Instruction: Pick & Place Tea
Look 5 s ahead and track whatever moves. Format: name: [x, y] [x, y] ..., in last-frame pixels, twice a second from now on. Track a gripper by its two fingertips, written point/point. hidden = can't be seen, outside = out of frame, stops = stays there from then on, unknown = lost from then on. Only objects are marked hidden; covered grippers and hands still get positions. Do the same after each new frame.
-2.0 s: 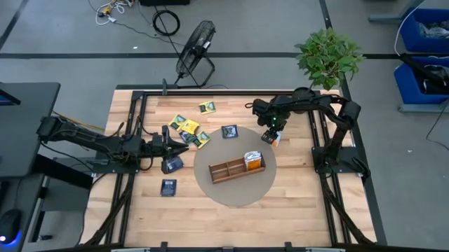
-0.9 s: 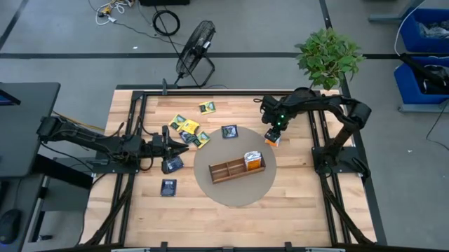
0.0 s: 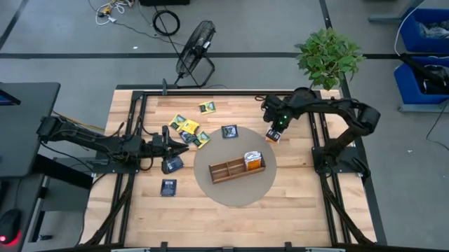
orange and white tea packet: [273, 136] [270, 134] [263, 145] [256, 162] stops
robot's right gripper: [275, 131]/[275, 131] [272, 129]/[272, 129] [267, 133]/[267, 133] [259, 148]/[259, 148] [255, 160]/[255, 160] [257, 161]/[257, 161] [256, 164]/[256, 164] [256, 166]/[256, 164] [256, 168]/[257, 160] [249, 162]/[251, 154] [239, 159]/[241, 150]

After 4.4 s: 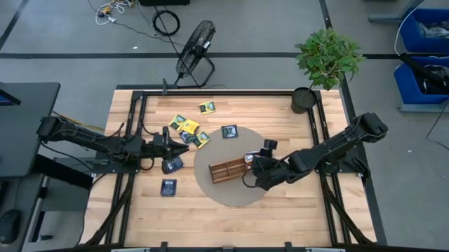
robot's left gripper: [189, 147]/[189, 149] [189, 147]/[189, 149] [189, 148]/[189, 151] [186, 153]/[187, 155] [187, 162]/[187, 164] [181, 166]/[182, 168] [185, 168]/[186, 170] [183, 163]/[185, 168] [177, 161]/[181, 169] [180, 166]/[181, 169] [185, 168]/[185, 168]
robot's right gripper: [251, 162]/[253, 153] [241, 162]/[243, 153] [231, 157]/[232, 149] [230, 155]/[232, 146] stops

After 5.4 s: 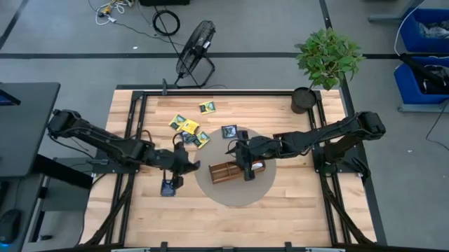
dark blue tea packet: [195, 166] [199, 167] [203, 169] [205, 170] [206, 170] [214, 168] [232, 163] [237, 160] stops
robot's left gripper: [198, 169]/[198, 169] [203, 173]/[202, 174] [204, 171]/[204, 171] [203, 172]/[203, 172] [204, 172]/[204, 172] [204, 169]/[202, 176] [201, 160]/[200, 169] [196, 158]/[196, 165] [191, 151]/[191, 158] stops
robot's right gripper: [227, 162]/[226, 153] [222, 169]/[219, 160] [213, 172]/[210, 163] [207, 176]/[203, 168] [206, 170]/[206, 170] [214, 164]/[214, 164] [231, 155]/[231, 155] [238, 158]/[238, 158] stops

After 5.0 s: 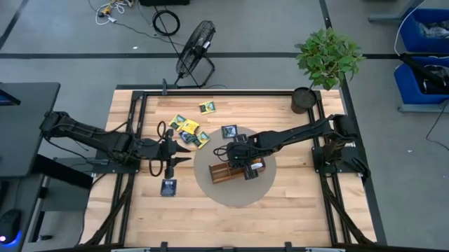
robot's left gripper: [191, 152]/[191, 158] [191, 152]/[191, 158] [190, 153]/[191, 159] [191, 153]/[191, 159] [191, 153]/[191, 159] [190, 161]/[190, 167] [188, 175]/[188, 180] [175, 194]/[175, 198] [170, 193]/[169, 197] [171, 190]/[171, 195] [176, 195]/[176, 195]
robot's right gripper: [238, 160]/[238, 160] [239, 159]/[239, 159] [238, 160]/[238, 160] [237, 160]/[237, 160] [237, 158]/[237, 155] [240, 161]/[239, 153] [235, 169]/[234, 161] [231, 182]/[230, 174] [229, 182]/[229, 174] stops

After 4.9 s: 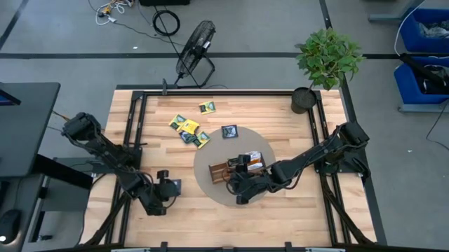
dark blue tea packet: [173, 187] [179, 190] [185, 193] [193, 192] [200, 192] [202, 192] [204, 192] [208, 192] [208, 197] [214, 198] [233, 180]
robot's left gripper: [175, 194]/[175, 194] [179, 197]/[179, 198] [186, 201]/[186, 201] [194, 199]/[194, 199] [200, 198]/[200, 198] [201, 199]/[201, 199] [202, 198]/[202, 198] [203, 196]/[202, 201] [200, 199]/[198, 208] [196, 221]/[192, 228] [192, 203]/[189, 209]
robot's right gripper: [227, 181]/[227, 172] [221, 188]/[221, 179] [209, 196]/[207, 189] [207, 201]/[203, 194] [206, 200]/[202, 194] [205, 197]/[202, 192] [205, 198]/[203, 196] [207, 194]/[207, 194] [211, 198]/[211, 198] [218, 205]/[218, 205] [235, 177]/[235, 177]

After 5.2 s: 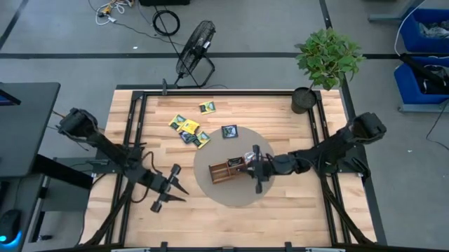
robot's left gripper: [189, 194]/[186, 200] [187, 189]/[184, 195] [187, 189]/[184, 195] [187, 189]/[184, 195] [187, 189]/[184, 195] [187, 189]/[184, 195] [187, 189]/[184, 195] [187, 189]/[184, 195] [191, 175]/[190, 182] [193, 164]/[193, 170] [194, 151]/[195, 157]
robot's right gripper: [235, 170]/[235, 170] [237, 161]/[237, 161] [236, 165]/[236, 165] [235, 165]/[235, 162] [235, 167]/[235, 162] [240, 166]/[240, 161] [241, 166]/[242, 161] [241, 164]/[241, 159] [238, 167]/[237, 162] [232, 172]/[232, 167] [248, 158]/[248, 153]

